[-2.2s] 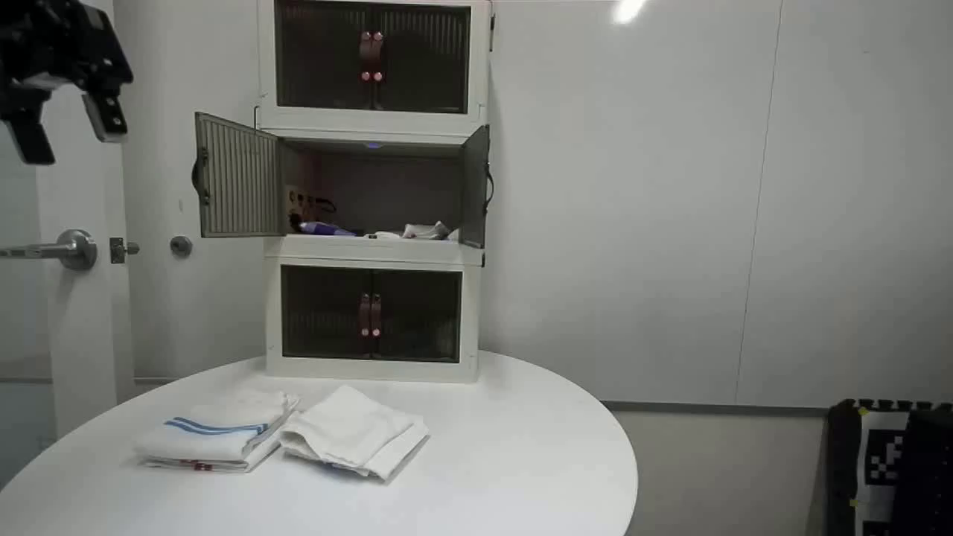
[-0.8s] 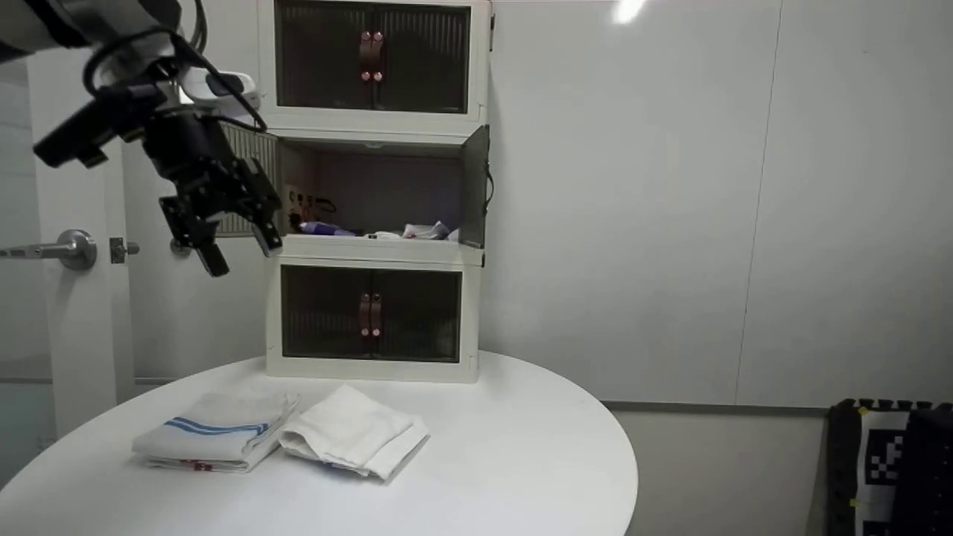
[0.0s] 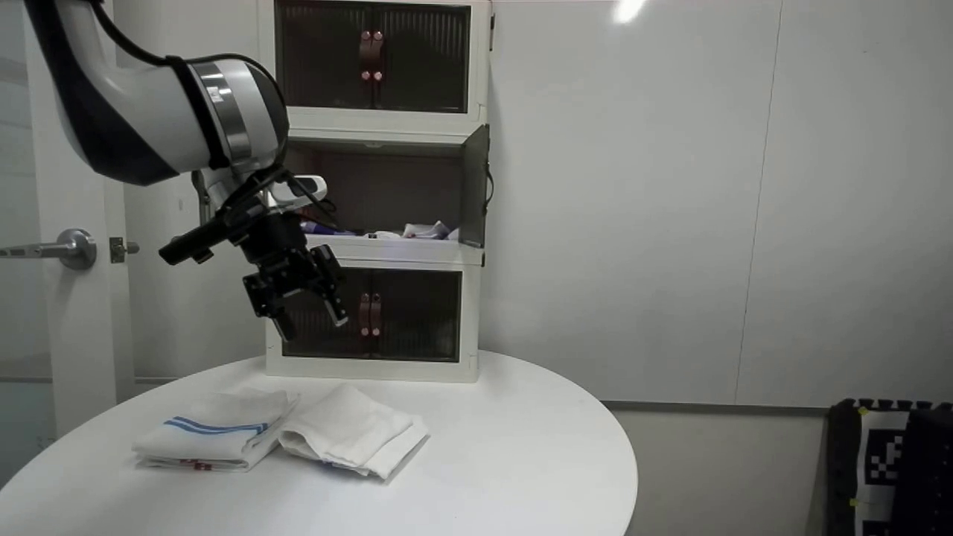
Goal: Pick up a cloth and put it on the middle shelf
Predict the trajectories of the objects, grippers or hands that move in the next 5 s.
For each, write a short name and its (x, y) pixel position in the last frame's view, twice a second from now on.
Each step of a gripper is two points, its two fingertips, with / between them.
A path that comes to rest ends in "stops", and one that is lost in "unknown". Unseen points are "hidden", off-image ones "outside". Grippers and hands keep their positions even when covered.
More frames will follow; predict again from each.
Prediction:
white cloth with blue stripes: (354, 430) (354, 430) (354, 430) (354, 430) (354, 430) (354, 430) (354, 430) (354, 430) (351, 429) (349, 405) (357, 366)
white folded cloth: (354, 441) (354, 441) (354, 441) (354, 441) (354, 441) (354, 441) (354, 441) (354, 441) (353, 438) (349, 428) (349, 415)
gripper: (341, 324)/(295, 338) (342, 323)/(296, 337) (347, 326)/(301, 342) (367, 339)/(319, 353) (373, 362)/(324, 374) (367, 383)/(317, 393) (358, 397)/(310, 401) (353, 409)/(307, 411) (348, 415)/(325, 418) (336, 375)/(330, 376) (359, 329)/(354, 330)

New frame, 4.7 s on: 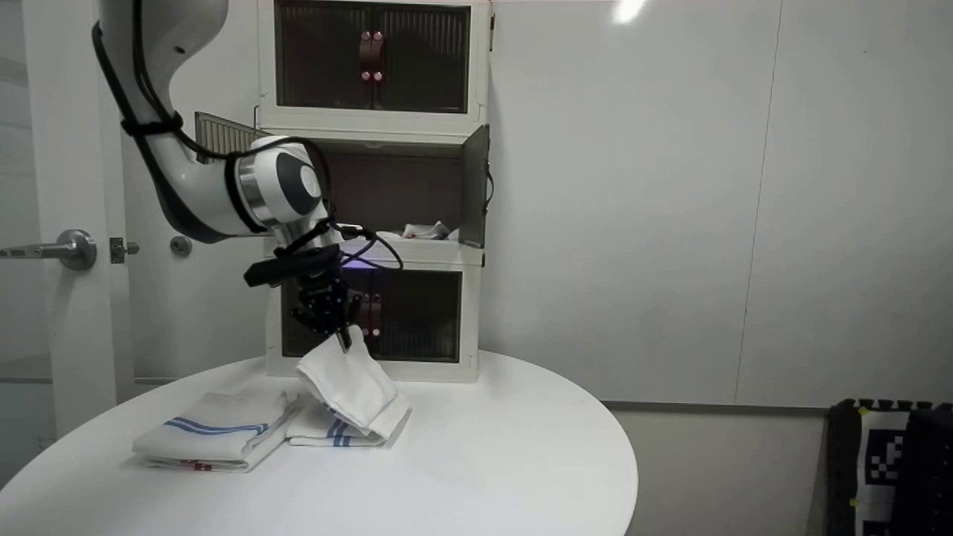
white cloth with blue stripes: (350, 383) (364, 352) (372, 324) (365, 316) (367, 352) (371, 391) (363, 400) (358, 407) stops
white folded cloth: (347, 420) (351, 410) (354, 396) (351, 390) (350, 410) stops
gripper: (346, 350)/(340, 351) (366, 316)/(361, 317) (376, 289)/(371, 290) (362, 275)/(357, 277) (365, 316)/(360, 318) (357, 355)/(351, 358) (353, 364)/(346, 368) (362, 363)/(326, 381) (359, 372)/(312, 395) (350, 385)/(330, 394) (344, 383)/(339, 385)

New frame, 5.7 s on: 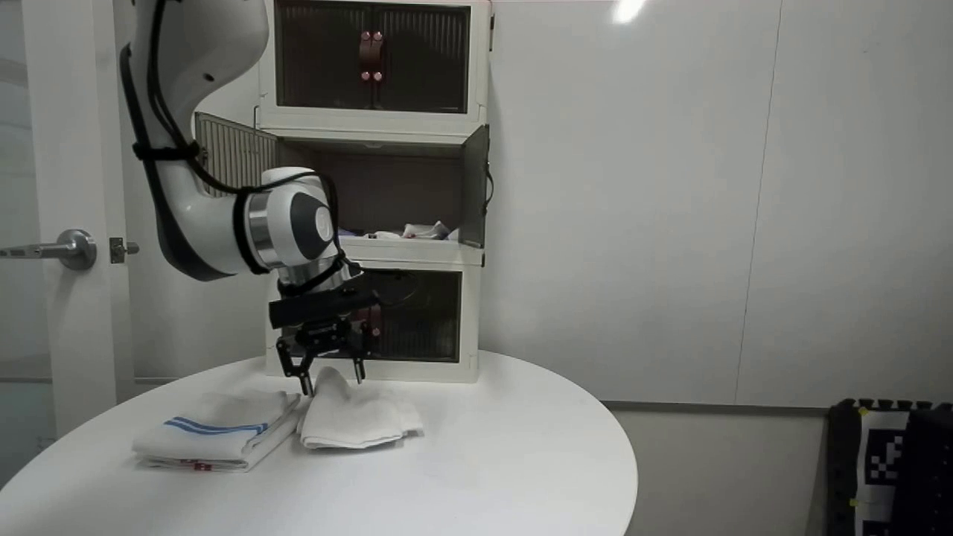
white cloth with blue stripes: (354, 414) (354, 414) (352, 413) (348, 405) (348, 362) (378, 304) (408, 255) (408, 235) (408, 216) (409, 198) (419, 204)
gripper: (357, 381)/(314, 394) (358, 387)/(304, 402) (350, 400)/(318, 408) (325, 398)/(320, 399) (328, 340)/(323, 341) (380, 272)/(376, 272) (407, 225)/(403, 225) (425, 188)/(421, 188) (401, 176)/(398, 176) (408, 165)/(404, 166) (416, 176)/(413, 177)

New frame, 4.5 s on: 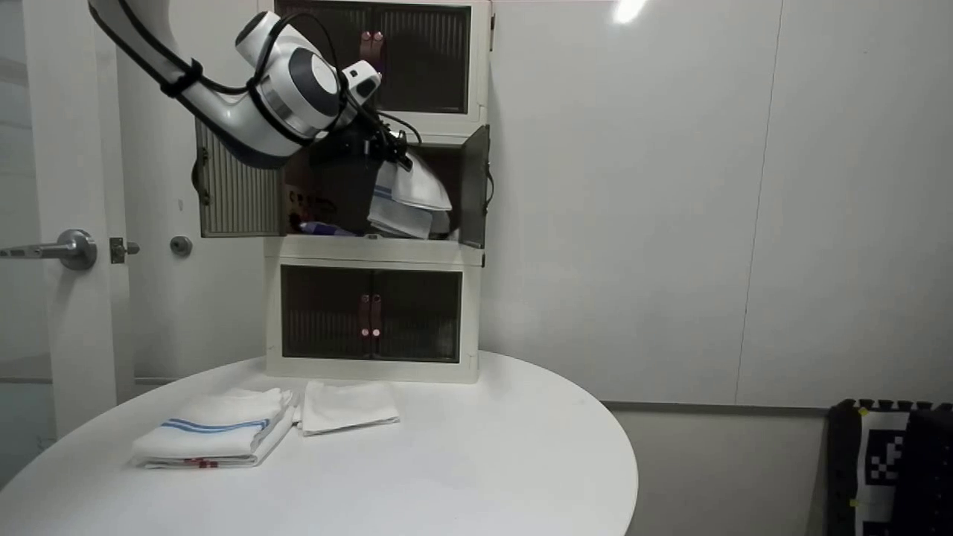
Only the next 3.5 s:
white cloth with blue stripes: (408, 198) (418, 203) (423, 216) stops
gripper: (407, 166)/(404, 167) (416, 174)/(414, 175) (415, 204)/(412, 204) (422, 209)/(405, 213) (401, 204)/(368, 211) (407, 205)/(369, 210) (361, 210)/(313, 215) (366, 152)/(307, 158)

